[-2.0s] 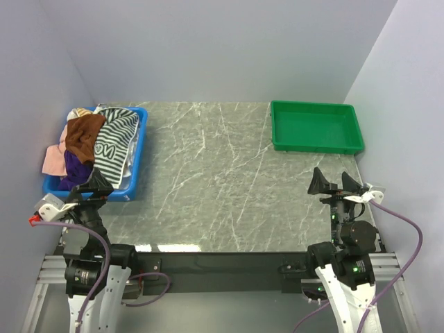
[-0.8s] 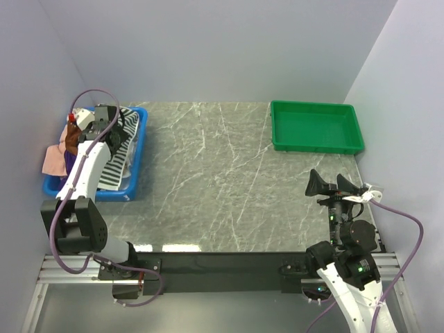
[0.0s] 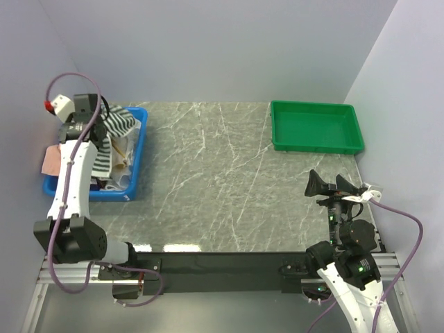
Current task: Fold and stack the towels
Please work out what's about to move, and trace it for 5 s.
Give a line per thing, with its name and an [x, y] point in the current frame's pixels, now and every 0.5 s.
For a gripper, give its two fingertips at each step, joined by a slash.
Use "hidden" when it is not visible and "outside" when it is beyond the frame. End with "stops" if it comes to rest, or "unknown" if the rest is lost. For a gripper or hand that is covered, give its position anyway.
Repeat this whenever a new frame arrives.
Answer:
green and white striped towel: [108, 138] [112, 144] [109, 128] [123, 94] [191, 119] [223, 161] [231, 195] stops
robot's left gripper: [92, 139]/[93, 139] [96, 148]/[100, 144] [101, 139]/[102, 137] [104, 80]/[105, 78] [195, 91]/[196, 91] [213, 193]/[233, 197] [178, 188]/[195, 181] [175, 192]/[190, 184] stops
robot's right gripper: [312, 169]/[335, 173] [312, 169]/[335, 173] [311, 169]/[335, 173] [311, 169]/[334, 173] [309, 170]/[332, 173] [281, 162]/[303, 157] [217, 193]/[233, 184] [201, 232]/[211, 221] [202, 241]/[209, 231] [201, 242]/[206, 234] [209, 232]/[209, 232]

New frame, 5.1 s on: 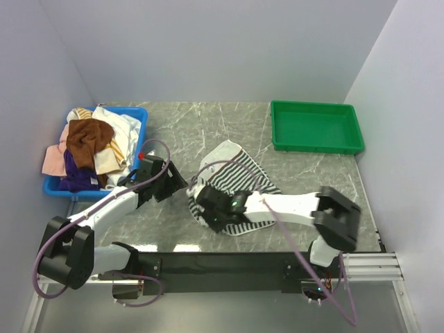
green and white striped towel: [231, 191] [232, 189] [236, 189] [237, 188] [237, 183] [229, 171] [223, 170] [217, 169] [212, 168] [213, 171] [214, 174]
robot's left gripper: [172, 194]/[187, 184] [180, 192]/[193, 183] [189, 193]/[201, 185] [203, 186]/[215, 180] [203, 182]/[204, 181] [181, 124]/[196, 120] [170, 159]/[190, 154] [176, 151]/[193, 145] [173, 129]/[189, 122] [157, 115]/[178, 104] [128, 158]/[152, 148]
robot's right gripper: [212, 226]/[212, 226] [245, 174]/[245, 174] [269, 170]/[269, 170] [285, 182]/[285, 182] [283, 181]/[283, 181] [281, 179]/[281, 179] [255, 193]/[255, 193] [247, 208]/[247, 208] [233, 242]/[233, 242] [226, 219]/[235, 208] [223, 181]/[232, 181]

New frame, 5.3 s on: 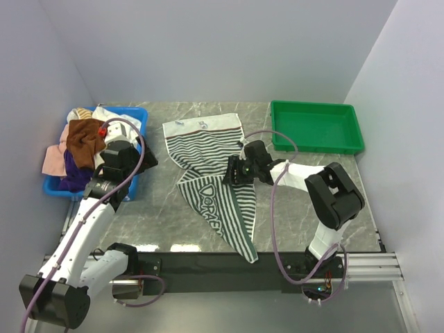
green and white striped towel: [215, 176] [215, 176] [215, 176] [215, 177] [213, 192] [212, 200] [214, 202] [218, 202] [220, 202] [220, 204] [222, 211]
robot's left gripper: [130, 162]/[153, 153] [130, 162]/[153, 153] [131, 162]/[153, 153] [130, 162]/[152, 153] [130, 162]/[152, 153] [162, 173]/[183, 167] [172, 191]/[192, 184] [171, 194]/[191, 188] [183, 159]/[202, 153] [183, 168]/[202, 164] [186, 193]/[206, 190]
robot's right gripper: [223, 182]/[233, 182] [219, 181]/[228, 180] [221, 181]/[221, 181] [195, 205]/[195, 205] [189, 241]/[190, 227] [228, 193]/[239, 188] [240, 199]/[252, 197] [250, 194]/[263, 193] [237, 158]/[244, 157] [237, 170]/[244, 169] [245, 197]/[255, 196]

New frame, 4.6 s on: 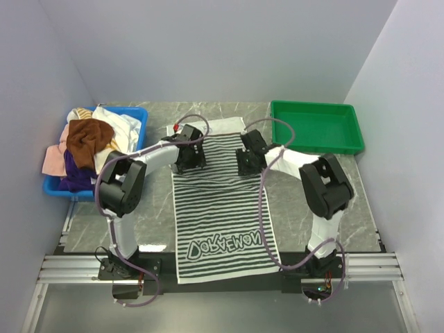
green and white striped towel: [221, 205] [222, 214] stops
robot's left gripper: [183, 172]/[202, 167] [186, 200]/[206, 197] [171, 162]/[192, 158] [165, 168]/[186, 165] [164, 168]/[185, 166] [164, 168]/[185, 166] [163, 167]/[185, 165] [165, 151]/[181, 148] [167, 155]/[179, 153] [167, 154]/[179, 152] [175, 152]/[175, 152]
robot's right gripper: [240, 175]/[248, 174] [247, 204]/[257, 203] [238, 151]/[252, 148] [242, 142]/[249, 140] [241, 141]/[249, 139] [241, 146]/[249, 143] [244, 146]/[245, 146] stops

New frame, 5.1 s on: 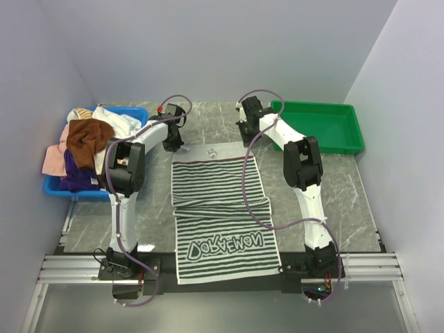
green and white striped towel: [222, 215] [223, 200] [224, 168] [224, 160] [226, 175] [227, 185] [227, 188] [227, 189] [224, 180] stops
robot's left gripper: [175, 152]/[175, 152] [176, 128]/[176, 128] [177, 86]/[177, 86] [175, 92]/[175, 92] [177, 116]/[177, 116] [178, 148]/[178, 148] [180, 170]/[180, 170] [182, 197]/[182, 197] [179, 176]/[179, 176] [179, 160]/[179, 160] [179, 180]/[179, 180]
robot's right gripper: [245, 147]/[245, 147] [250, 132]/[250, 132] [259, 70]/[259, 70] [257, 87]/[257, 87] [263, 106]/[263, 106] [267, 142]/[267, 142] [270, 165]/[270, 165] [265, 194]/[265, 194] [258, 177]/[258, 177] [266, 156]/[266, 156] [267, 179]/[267, 179]

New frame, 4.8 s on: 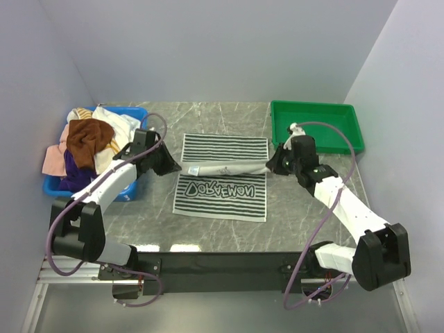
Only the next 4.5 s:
green and white striped towel: [223, 178] [223, 178] [223, 179] [222, 180] [221, 183] [221, 184] [221, 185] [221, 190] stops
robot's left gripper: [179, 168]/[179, 168] [179, 187]/[179, 187] [179, 179]/[179, 179] [178, 180]/[178, 180] [177, 189]/[177, 189] [177, 193]/[177, 193] [176, 181]/[176, 181] [175, 196]/[175, 196] [175, 198]/[175, 198] [173, 182]/[173, 182]
robot's right gripper: [268, 165]/[268, 165] [263, 190]/[263, 190] [265, 186]/[265, 186] [266, 187]/[266, 187] [264, 199]/[264, 199] [263, 201]/[263, 201] [265, 194]/[265, 194] [264, 204]/[264, 204] [264, 205]/[264, 205] [268, 193]/[268, 193]

